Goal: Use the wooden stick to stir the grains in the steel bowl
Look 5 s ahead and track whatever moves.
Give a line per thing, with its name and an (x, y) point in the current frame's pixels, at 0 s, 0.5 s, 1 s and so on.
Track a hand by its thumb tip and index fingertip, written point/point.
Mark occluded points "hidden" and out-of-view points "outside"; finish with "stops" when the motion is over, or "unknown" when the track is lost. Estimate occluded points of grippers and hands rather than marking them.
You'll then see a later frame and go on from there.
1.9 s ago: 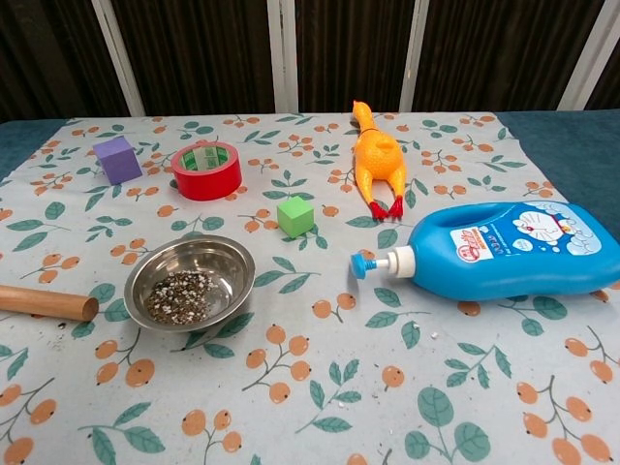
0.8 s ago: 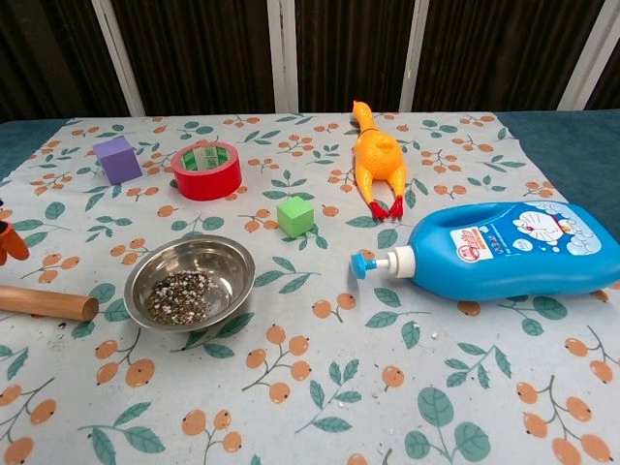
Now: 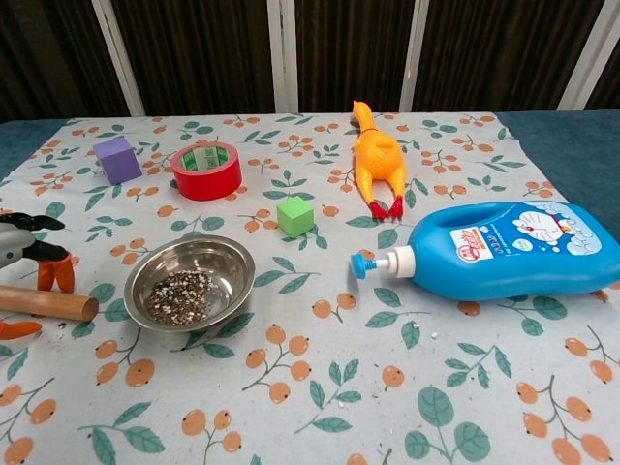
wooden stick: (44, 303) (39, 316) (40, 302) (39, 267) (37, 238) (32, 225) (21, 199) (37, 163) (92, 123) (143, 130) (173, 139)
robot hand: (41, 327)/(45, 290) (43, 332)/(32, 302) (52, 320)/(24, 296) (60, 281)/(29, 259) (64, 248)/(33, 227) (60, 237)/(29, 215) (54, 187)/(27, 171) (76, 99)/(54, 96) (125, 39)/(104, 42) (177, 57)/(155, 62) (204, 77)/(182, 84)

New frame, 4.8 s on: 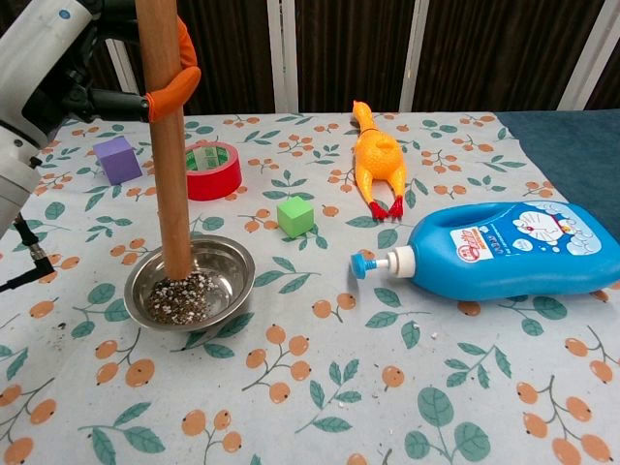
wooden stick: (168, 134) (182, 148) (192, 157) (200, 159) (198, 185) (191, 201) (187, 189) (192, 160) (188, 182) (180, 201) (179, 204)
robot hand: (199, 71)/(175, 77) (212, 87)/(191, 94) (221, 98)/(201, 105) (230, 106)/(209, 113) (231, 140)/(209, 147) (225, 159)/(204, 165) (221, 143)/(201, 149) (224, 110)/(205, 116) (221, 135)/(202, 141) (214, 155)/(197, 160) (213, 158)/(196, 164)

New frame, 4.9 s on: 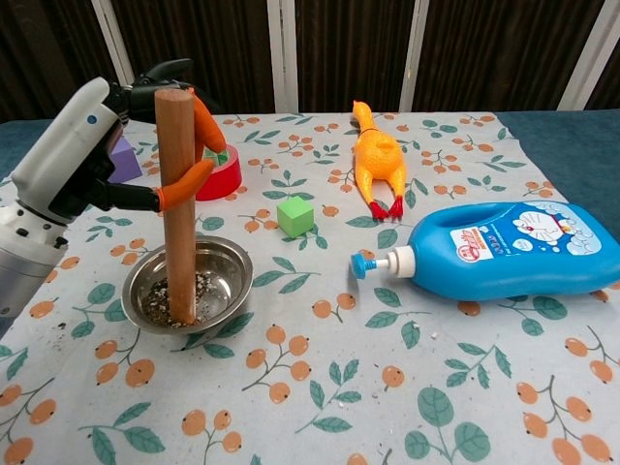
wooden stick: (178, 206) (182, 193) (193, 177) (192, 189) (189, 201) (180, 150) (136, 101) (45, 108) (10, 178) (11, 229) (15, 238)
robot hand: (212, 162)/(196, 167) (216, 145)/(199, 151) (230, 132)/(210, 138) (229, 145)/(209, 152) (225, 158)/(207, 164) (214, 104)/(196, 108) (173, 61)/(154, 60) (87, 103)/(63, 93) (29, 201)/(16, 188) (13, 255)/(18, 242) (20, 256)/(46, 246)

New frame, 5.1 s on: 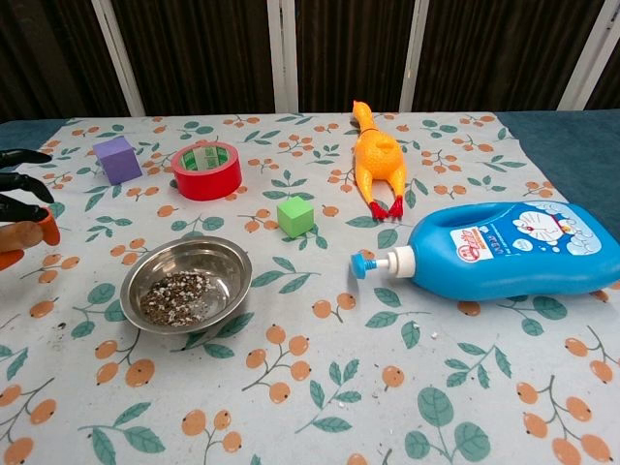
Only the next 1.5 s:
wooden stick: (15, 236) (41, 213) (43, 207) (68, 240)
robot hand: (23, 253)/(53, 243) (21, 246)/(75, 219) (31, 235)/(82, 174) (43, 217)/(83, 127)

